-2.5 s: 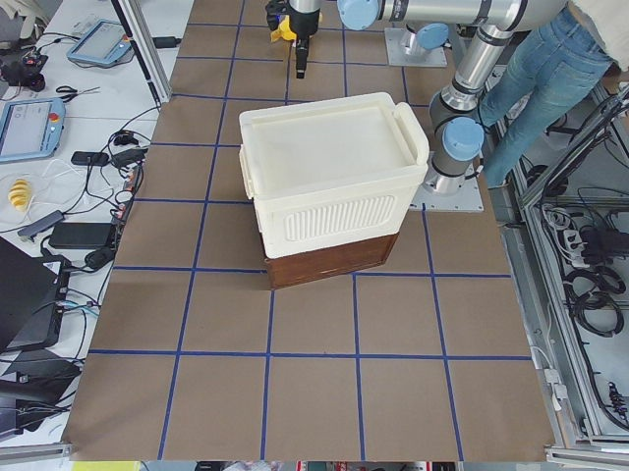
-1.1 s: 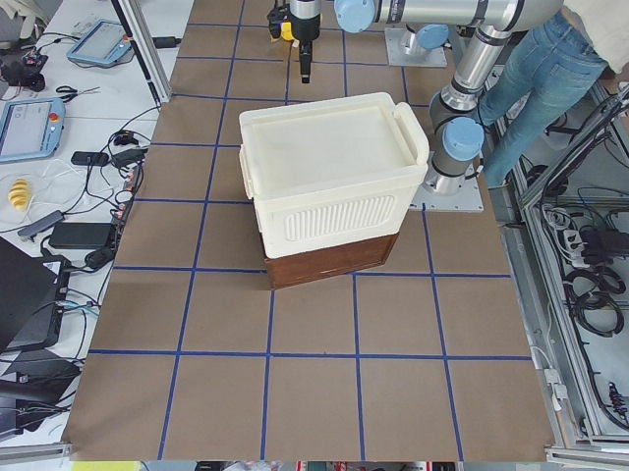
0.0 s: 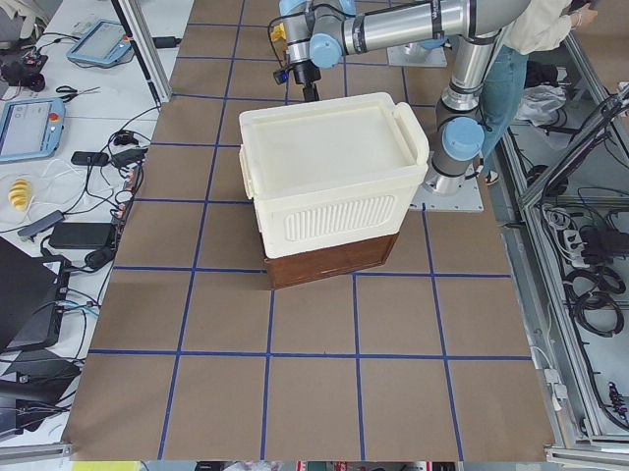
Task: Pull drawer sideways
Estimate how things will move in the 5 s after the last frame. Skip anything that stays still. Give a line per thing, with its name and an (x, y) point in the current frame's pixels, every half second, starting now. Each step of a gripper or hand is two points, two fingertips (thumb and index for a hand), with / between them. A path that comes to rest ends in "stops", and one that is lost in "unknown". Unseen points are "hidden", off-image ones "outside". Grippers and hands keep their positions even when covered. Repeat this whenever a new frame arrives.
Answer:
robot gripper: (314, 109)/(313, 103) (312, 130)/(312, 124) (310, 151)/(310, 145) (308, 164)/(308, 158) (308, 166)/(308, 160) (308, 166)/(308, 161) (308, 165)/(308, 159) (308, 164)/(308, 158) (308, 162)/(308, 156) stops

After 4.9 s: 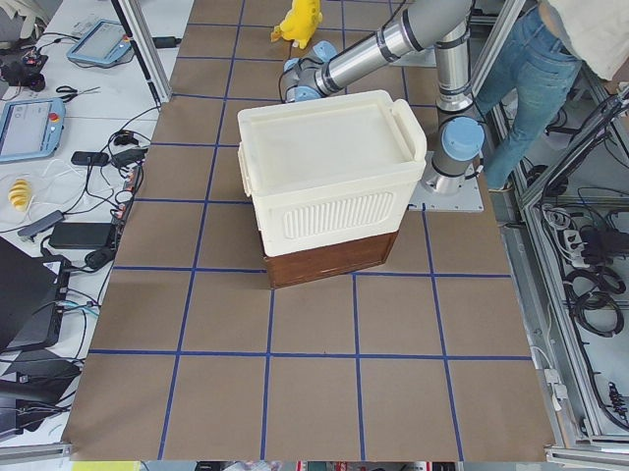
robot gripper: (309, 158)/(309, 152) (309, 155)/(309, 149) (310, 153)/(310, 147) (310, 152)/(310, 146) (309, 152)/(309, 146) (309, 153)/(309, 147) (308, 153)/(308, 147) (307, 153)/(307, 147) (307, 152)/(307, 146) (307, 149)/(307, 143) (308, 145)/(308, 139)
hand on the left: outside outside outside outside outside outside (538, 193)/(545, 198) (544, 295)/(552, 302) (550, 397)/(558, 406) outside outside

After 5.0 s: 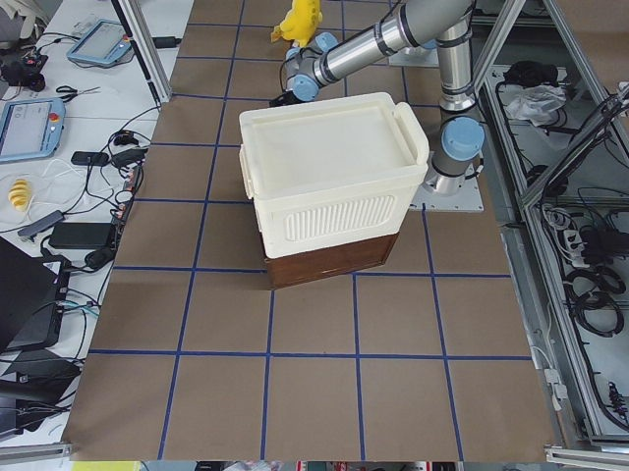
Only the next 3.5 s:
robot gripper: (308, 145)/(308, 139) (308, 142)/(308, 136) (308, 138)/(308, 132) (309, 129)/(309, 124) (311, 102)/(311, 97) (313, 76)/(313, 70) (315, 68)/(315, 62) (315, 69)/(316, 63)

